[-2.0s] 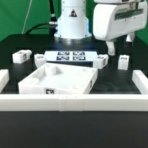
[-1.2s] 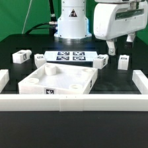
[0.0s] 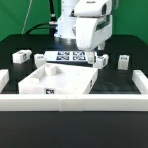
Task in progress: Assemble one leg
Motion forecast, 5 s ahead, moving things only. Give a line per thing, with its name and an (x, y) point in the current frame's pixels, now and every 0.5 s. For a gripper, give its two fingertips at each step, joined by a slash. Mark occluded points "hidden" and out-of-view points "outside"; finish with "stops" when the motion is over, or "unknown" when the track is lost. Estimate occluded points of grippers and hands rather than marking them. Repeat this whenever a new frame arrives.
white square tabletop: (60, 80) (60, 80) (61, 79) (61, 79) (60, 78) (63, 79) (69, 80) (79, 81) (93, 83) (101, 84) (110, 84)
gripper: (92, 63)/(98, 57) (71, 70)/(78, 63) (73, 76)/(80, 68) (77, 73)/(78, 71) (77, 72)/(77, 72) (77, 72)/(78, 72) (80, 72)/(80, 72) (81, 73)/(81, 72) (102, 75)/(101, 74) (110, 75)/(110, 74) (110, 76)/(110, 74)

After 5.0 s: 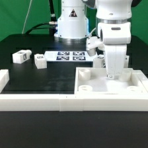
gripper: (110, 76)/(110, 74) (111, 80)/(109, 70) (111, 76)/(110, 67) (112, 60)/(115, 52) (109, 60)/(118, 53) (108, 57)/(128, 54) (111, 56)/(132, 55) (114, 55)/(135, 55) (113, 53)/(134, 53) (113, 55)/(133, 56) (115, 60)/(135, 60)

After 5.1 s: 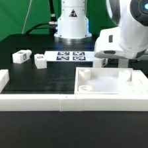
white table leg with tags: (123, 62) (124, 62) (125, 62) (126, 50) (128, 44) (127, 43) (125, 41) (126, 43) (127, 44) (132, 51) (136, 58)
gripper: (114, 60)/(134, 61) (120, 61)/(129, 61) (120, 61)/(129, 61) (120, 47)/(130, 47) (123, 42)/(132, 42) (119, 44)/(129, 44) (121, 41)/(130, 40) (121, 41)/(131, 40) (121, 42)/(131, 41) (124, 48)/(135, 47) (130, 57)/(142, 56)

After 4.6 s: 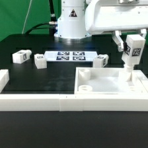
white table leg with tags: (133, 52) (137, 59) (137, 65) (137, 70) (137, 75) (137, 75) (136, 75) (136, 75) (136, 75) (137, 75) (139, 74)
gripper: (126, 50)/(137, 49) (130, 58)/(141, 57) (128, 62)/(139, 61) (129, 71)/(140, 70) (128, 73)/(140, 72) (122, 74)/(145, 72) (121, 74)/(146, 72) (123, 64)/outside (124, 69)/outside (125, 69)/outside (131, 68)/(143, 66)

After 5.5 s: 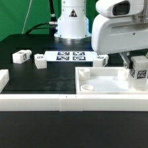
gripper: (131, 68)/(143, 66) (132, 67)/(145, 68) (138, 67)/(147, 70) (129, 66)/outside (127, 68)/outside (123, 71)/outside (131, 70)/(142, 69) (131, 70)/(144, 70) (135, 69)/(145, 72) (135, 68)/(145, 72) (127, 67)/outside

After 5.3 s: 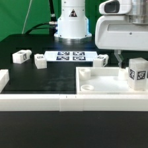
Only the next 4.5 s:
gripper: (126, 68)/outside (124, 71)/outside (130, 71)/(144, 69) (129, 71)/(142, 70) (131, 70)/(144, 72) (134, 69)/(142, 73) (131, 68)/(146, 74) (124, 67)/outside (125, 69)/outside (130, 69)/(147, 68)

